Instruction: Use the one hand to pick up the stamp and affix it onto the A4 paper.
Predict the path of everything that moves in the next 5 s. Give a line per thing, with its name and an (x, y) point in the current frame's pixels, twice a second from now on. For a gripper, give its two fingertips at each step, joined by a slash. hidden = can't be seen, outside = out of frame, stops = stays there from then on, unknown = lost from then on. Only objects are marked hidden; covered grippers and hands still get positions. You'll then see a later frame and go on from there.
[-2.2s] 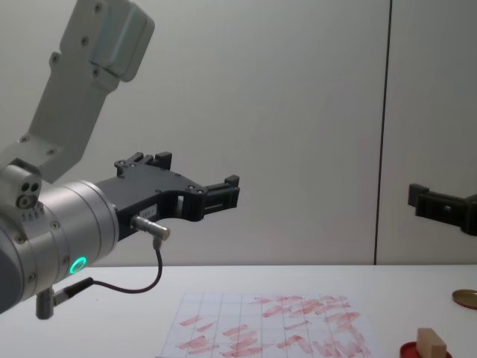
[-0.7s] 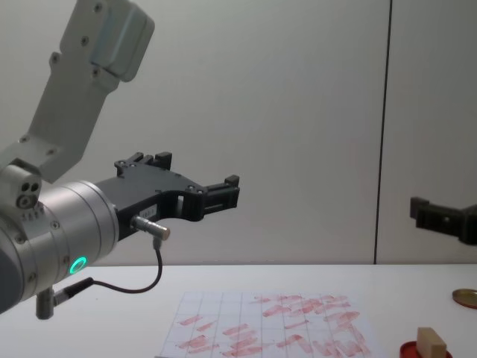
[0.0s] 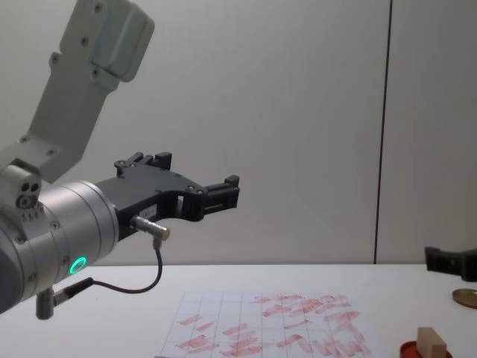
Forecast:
wooden block stamp: (431, 345) (431, 345) (431, 345) (431, 345) (433, 345) (426, 327) (426, 316) (398, 308) (364, 301) (335, 303) (319, 309)
robot's right gripper: (426, 257)/outside (422, 286)/outside (410, 315)/(470, 311) (412, 331)/(456, 329) (425, 341)/(442, 341) (421, 325)/(434, 324) (421, 307)/(434, 307) (398, 307)/(411, 306) (356, 292)/(368, 290) (327, 299)/(338, 296) (310, 304)/(322, 302)

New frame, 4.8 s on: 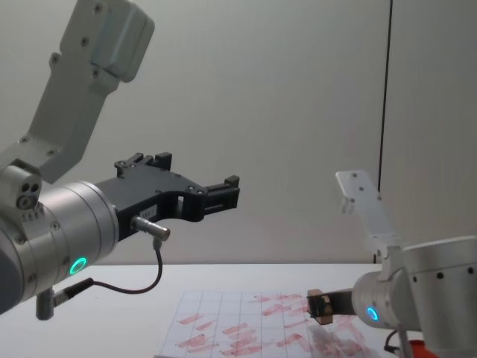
wooden block stamp: (320, 307) (318, 313) (319, 319) (321, 322) (322, 323) (320, 306) (321, 257) (347, 239) (383, 258) (409, 300) (431, 334)
robot's right gripper: (314, 302)/(325, 299) (310, 308)/(321, 305) (313, 315)/(324, 312) (315, 321)/(327, 319) (317, 324)/(328, 321) (316, 308)/(327, 306) (311, 249)/(322, 247) (337, 226)/(349, 224) (384, 247)/(397, 246) (420, 294)/(434, 293) (422, 334)/(435, 332)

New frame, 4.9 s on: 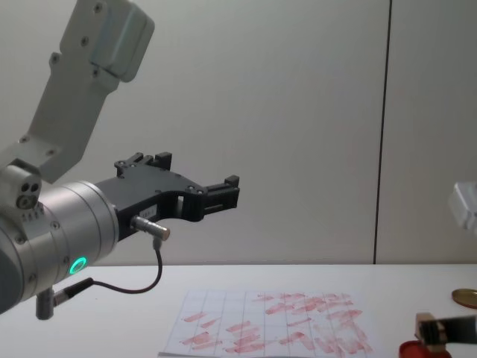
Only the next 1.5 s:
robot's right gripper: (423, 330)/(436, 328) (411, 343)/(436, 340) (396, 319)/(447, 313) (410, 281)/(470, 274)

